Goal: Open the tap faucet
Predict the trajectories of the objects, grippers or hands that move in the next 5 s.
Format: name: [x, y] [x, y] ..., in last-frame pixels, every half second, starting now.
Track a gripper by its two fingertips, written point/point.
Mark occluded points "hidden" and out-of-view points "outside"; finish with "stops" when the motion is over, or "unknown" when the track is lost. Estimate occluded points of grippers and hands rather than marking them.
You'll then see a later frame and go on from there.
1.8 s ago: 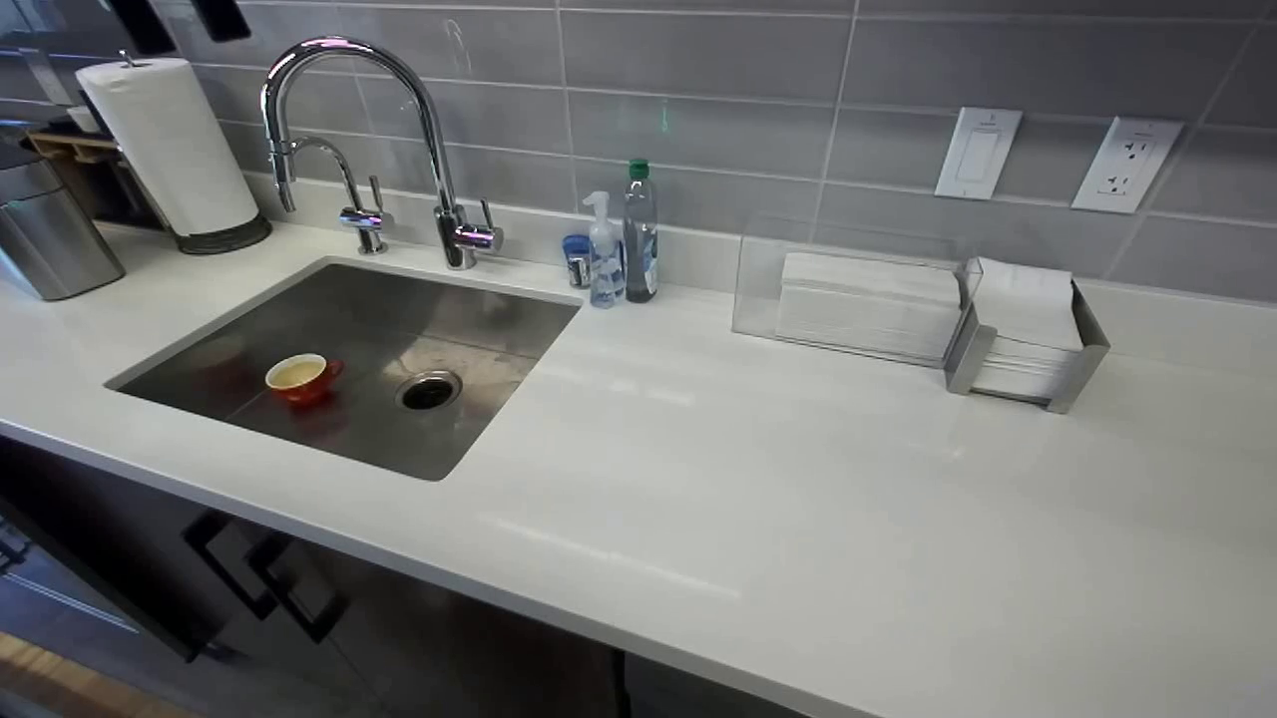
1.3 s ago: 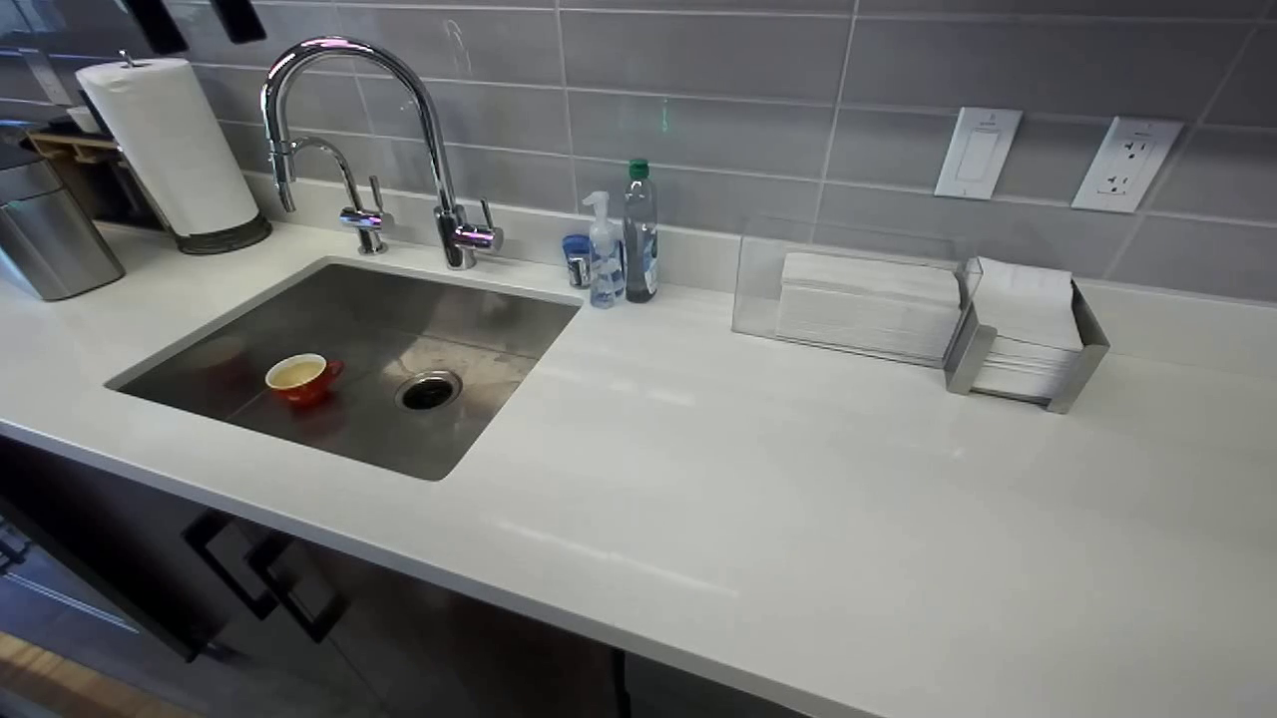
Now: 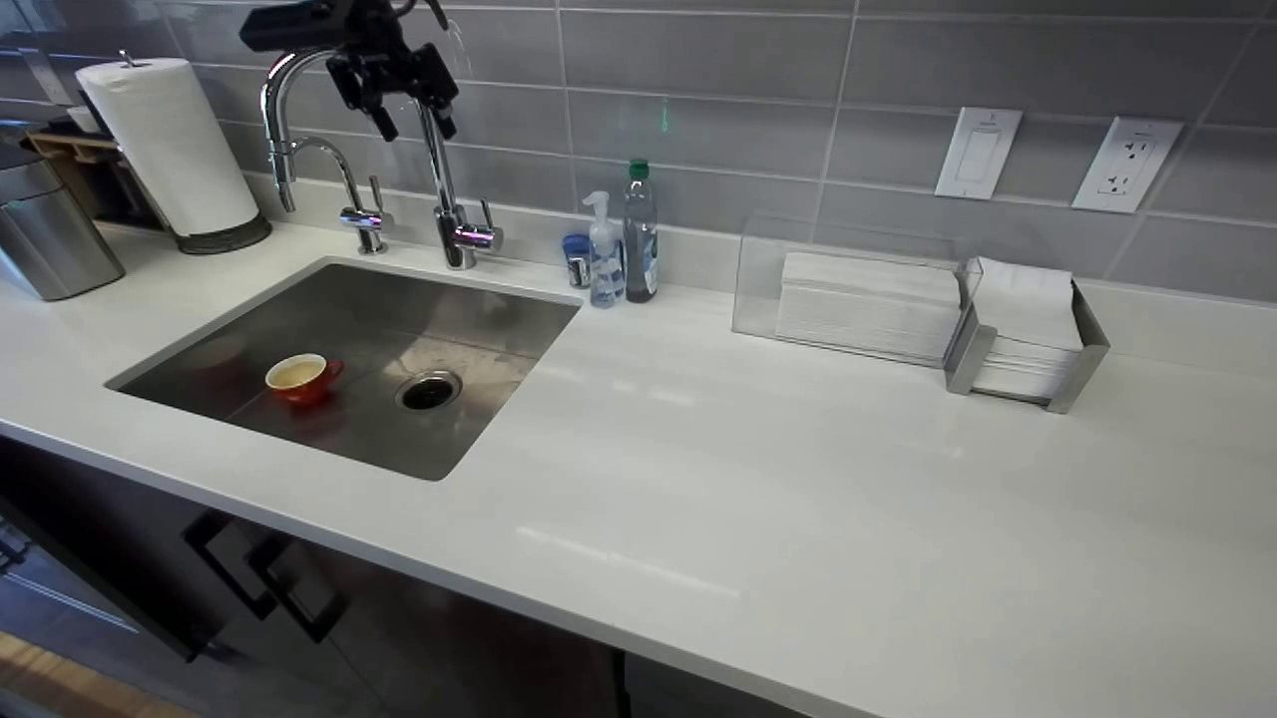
gripper: [449, 135]/[395, 137] [455, 142]/[402, 143] [456, 157]/[405, 157] [484, 177]/[437, 172] [495, 192]/[457, 187] [494, 201]/[472, 199] [496, 204]/[478, 202] [493, 206]/[485, 205] [494, 207]/[488, 206] stops

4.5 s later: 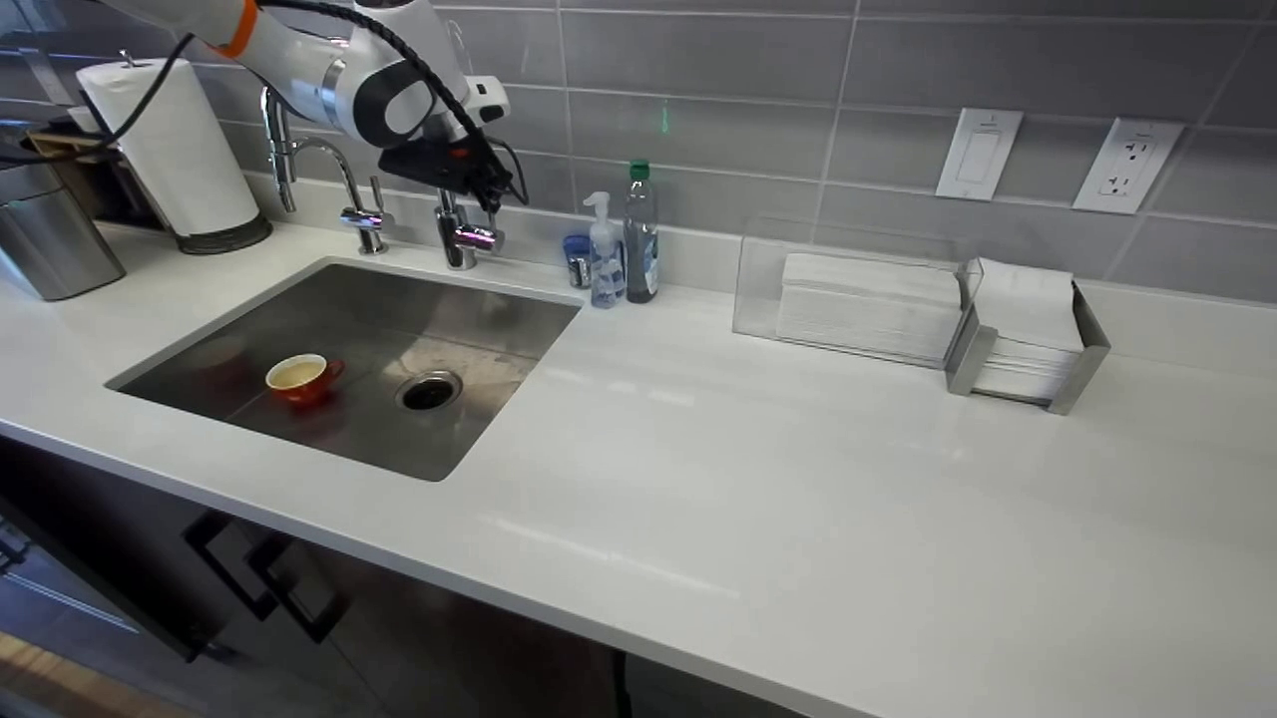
gripper: [497, 209]/[491, 208] [501, 213]/[496, 211] [502, 215]/[497, 213] [502, 215]/[497, 213] [502, 214]/[496, 212] [501, 212]/[495, 211] [498, 209]/[491, 208] [494, 206]/[488, 205] [491, 203]/[485, 204] [492, 194]/[475, 196] [480, 199]/[433, 196]

